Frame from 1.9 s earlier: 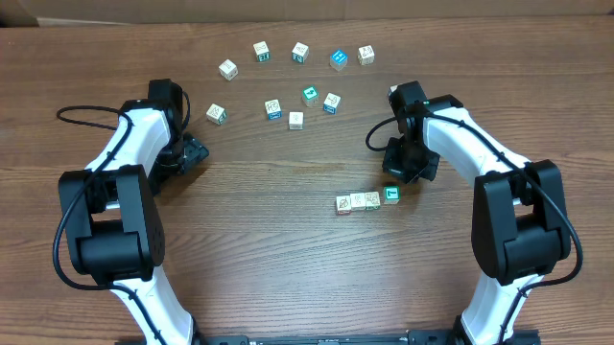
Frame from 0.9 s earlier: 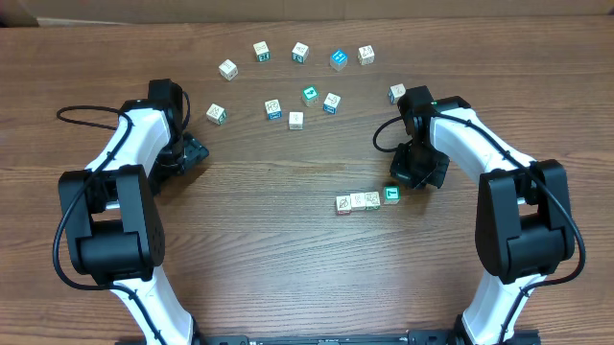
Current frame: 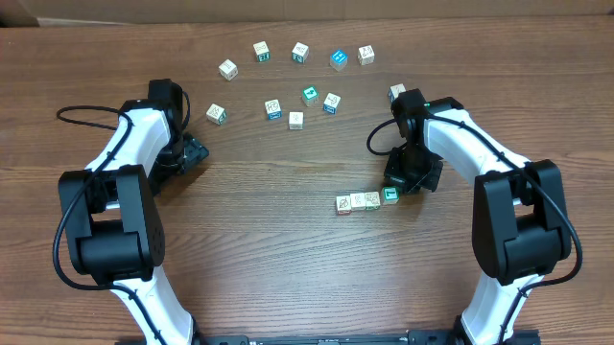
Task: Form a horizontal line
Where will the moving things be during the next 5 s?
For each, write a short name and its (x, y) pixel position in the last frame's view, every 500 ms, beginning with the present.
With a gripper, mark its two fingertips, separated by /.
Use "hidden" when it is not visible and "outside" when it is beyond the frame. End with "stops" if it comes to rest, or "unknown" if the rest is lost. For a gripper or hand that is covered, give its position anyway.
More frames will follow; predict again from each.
robot's right gripper: (404, 191)/(404, 191) (402, 191)/(402, 191) (401, 194)/(401, 194) (400, 196)/(400, 196) (401, 194)/(401, 194) (395, 171)/(395, 171) (390, 177)/(390, 177) (388, 178)/(388, 178) (388, 183)/(388, 183) stops

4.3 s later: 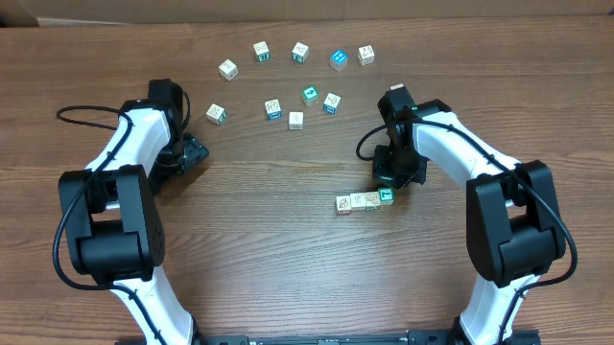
robot's right gripper: (389, 183)/(389, 183) (388, 184)/(388, 184) (388, 187)/(388, 187) (387, 181)/(387, 181) (403, 185)/(403, 185) (399, 191)/(399, 191) (399, 191)/(399, 191) (399, 171)/(399, 171) (378, 154)/(417, 162) (382, 152)/(424, 160) (430, 146)/(470, 164)

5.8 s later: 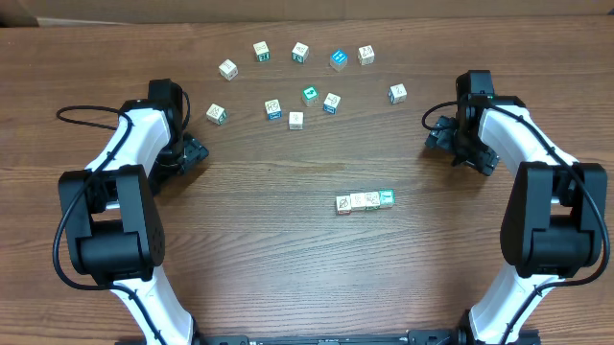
robot's left gripper: (158, 191)/(191, 165) (158, 191)/(191, 165) (158, 191)/(191, 165) (158, 191)/(191, 165) (154, 186)/(188, 158) (144, 171)/(178, 140) (128, 160)/(163, 124) (138, 173)/(173, 139) (171, 197)/(210, 171) (178, 206)/(215, 181) (198, 173)/(239, 162)

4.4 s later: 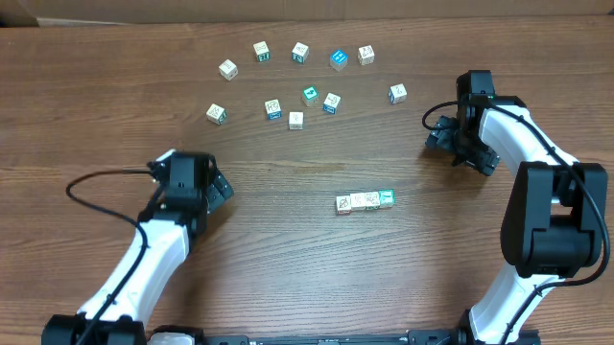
robot's left gripper: (177, 207)/(214, 182) (195, 173)/(236, 161) (200, 181)/(241, 173) (197, 195)/(238, 189) (193, 214)/(235, 207) (182, 212)/(226, 206) (175, 203)/(222, 201) stops

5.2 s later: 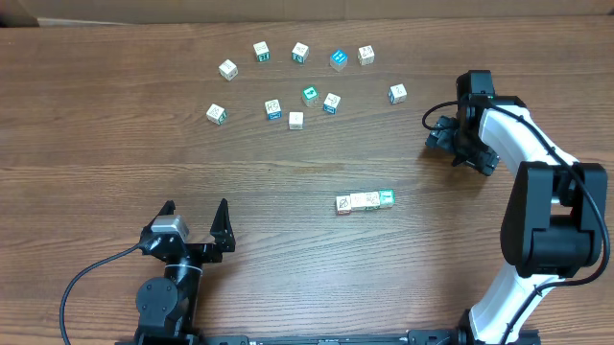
robot's right gripper: (439, 145)/(478, 165) (439, 145)/(478, 165) (439, 145)/(478, 165) (453, 116)/(494, 140) (463, 102)/(506, 128) (463, 102)/(506, 128) (463, 102)/(506, 128) (466, 99)/(508, 126) (468, 97)/(511, 124) (469, 96)/(512, 124) (488, 83)/(533, 114)

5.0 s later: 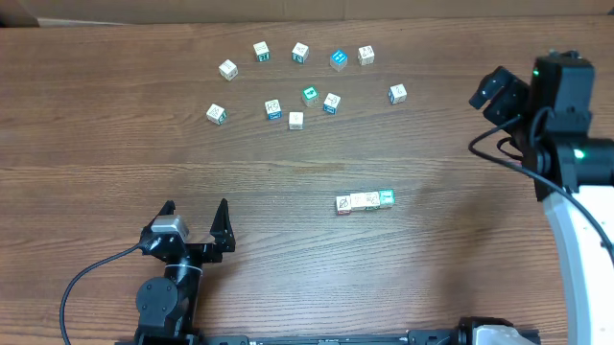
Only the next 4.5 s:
robot's right gripper: (488, 83)/(533, 114) (491, 82)/(537, 113) (490, 100)/(538, 131) (452, 140)/(499, 156) (422, 153)/(470, 157) (419, 158)/(467, 159) (417, 189)/(462, 190) (408, 181)/(452, 174) (406, 200)/(449, 189) (407, 202)/(451, 191)

